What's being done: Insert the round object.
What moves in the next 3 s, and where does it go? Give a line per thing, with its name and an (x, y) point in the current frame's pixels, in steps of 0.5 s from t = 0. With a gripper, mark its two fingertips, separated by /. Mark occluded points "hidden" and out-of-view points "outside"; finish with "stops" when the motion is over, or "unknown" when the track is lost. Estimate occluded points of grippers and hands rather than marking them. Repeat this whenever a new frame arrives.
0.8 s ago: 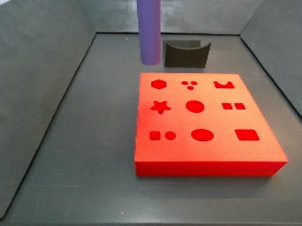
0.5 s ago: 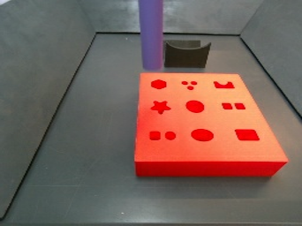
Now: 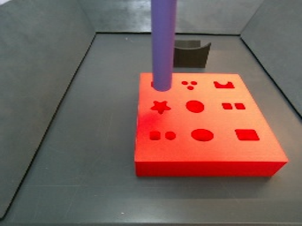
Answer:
purple cylinder: (164, 36) (178, 46) (192, 51) (203, 49) (205, 55) (202, 71) (201, 79)
gripper: outside (195, 4)/(166, 5) (209, 11)/(180, 13) (221, 4)/(193, 8) (224, 17)/(196, 21) (216, 35)/(190, 38) (218, 58)/(193, 60)

